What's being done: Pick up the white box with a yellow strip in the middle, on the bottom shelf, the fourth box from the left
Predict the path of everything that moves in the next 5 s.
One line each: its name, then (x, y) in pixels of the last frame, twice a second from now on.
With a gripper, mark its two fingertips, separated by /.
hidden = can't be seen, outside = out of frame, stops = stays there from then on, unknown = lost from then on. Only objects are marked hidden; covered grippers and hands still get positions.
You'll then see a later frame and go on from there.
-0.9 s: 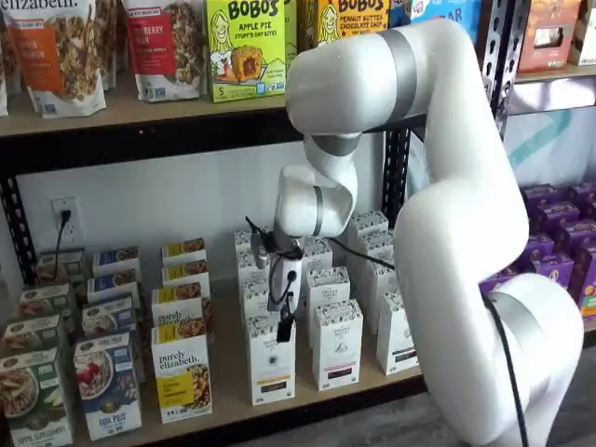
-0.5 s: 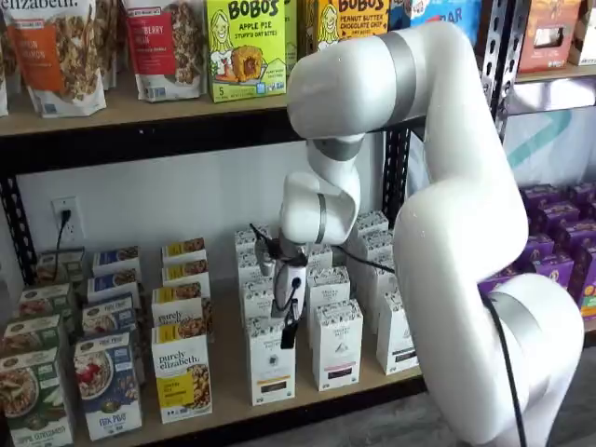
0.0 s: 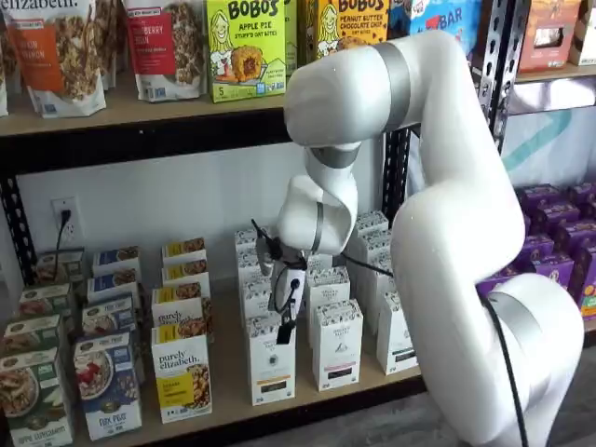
gripper: (284, 339)/(275, 310) (281, 337)/(273, 307) (283, 335)/(275, 307) (283, 338)/(275, 312) (285, 339)/(277, 313) (286, 341)/(278, 315) (282, 345)/(274, 319) (279, 347)/(272, 321) (279, 346)/(272, 325) (277, 348)/(271, 327) (275, 347)/(270, 331)

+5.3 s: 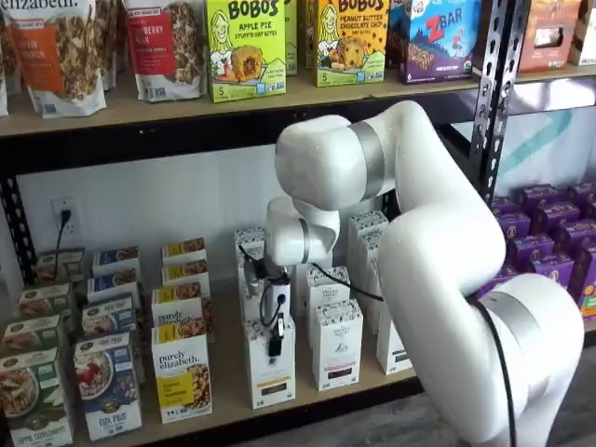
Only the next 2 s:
white box with yellow strip: (271, 363) (271, 368) (276, 376) (280, 385) (283, 390)
gripper: (275, 348)/(270, 332) (276, 352)/(271, 336) (279, 362)/(274, 344) (285, 370)/(279, 352) (292, 379)/(286, 358)

